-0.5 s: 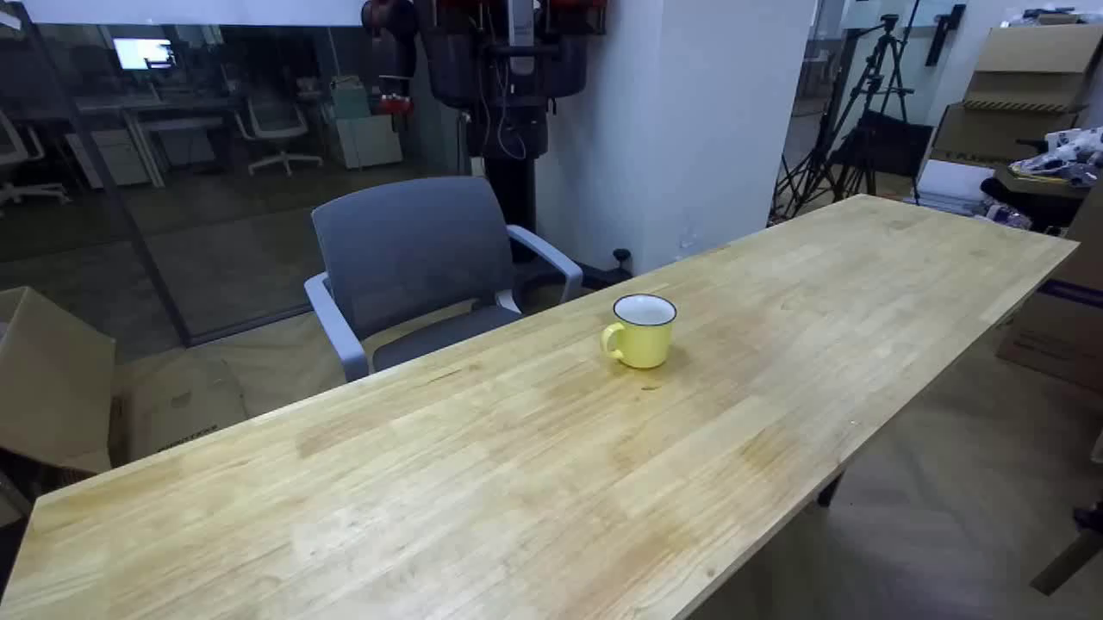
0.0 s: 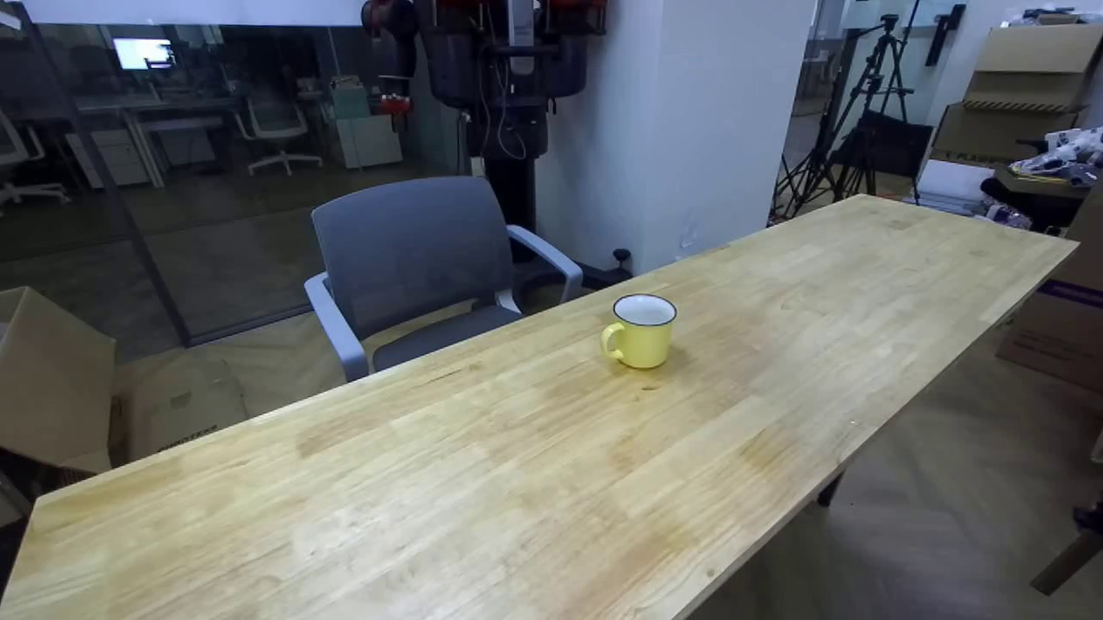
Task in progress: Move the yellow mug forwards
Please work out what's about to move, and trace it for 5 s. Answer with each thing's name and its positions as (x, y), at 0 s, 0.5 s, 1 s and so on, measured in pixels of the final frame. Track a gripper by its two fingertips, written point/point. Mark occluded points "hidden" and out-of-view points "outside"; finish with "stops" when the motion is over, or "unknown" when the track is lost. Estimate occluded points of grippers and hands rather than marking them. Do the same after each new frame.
gripper: outside outside (998, 115)/(976, 126) (930, 138)/(891, 154) (860, 159)/(815, 175) (796, 218)/(756, 239) (758, 224)/(714, 239) (720, 261)/(674, 272) (720, 282)/(677, 296) (718, 307)/(676, 322) (697, 288)/(658, 305)

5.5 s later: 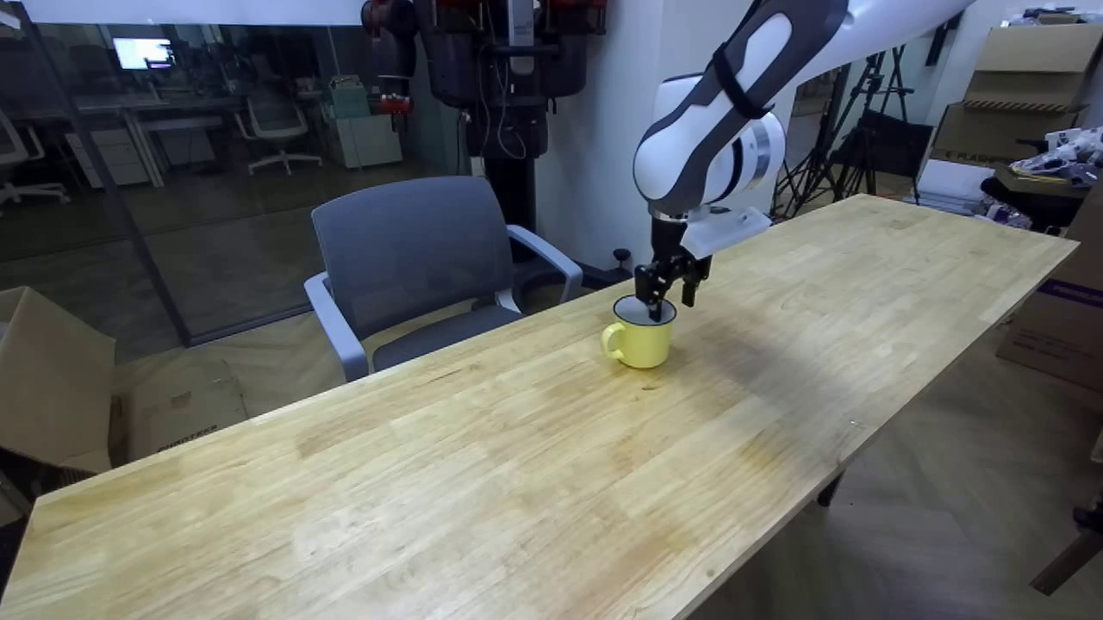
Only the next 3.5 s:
yellow mug: (641, 331) (643, 331) (639, 332) (638, 333) (659, 353) (685, 387) (702, 403) (705, 403)
gripper: (687, 304)/(656, 319) (668, 316)/(657, 322) (663, 323)/(659, 325) (663, 321)/(658, 323) (694, 350)/(688, 351) (732, 399)/(725, 399) (761, 414)/(734, 414) (793, 387)/(728, 384)

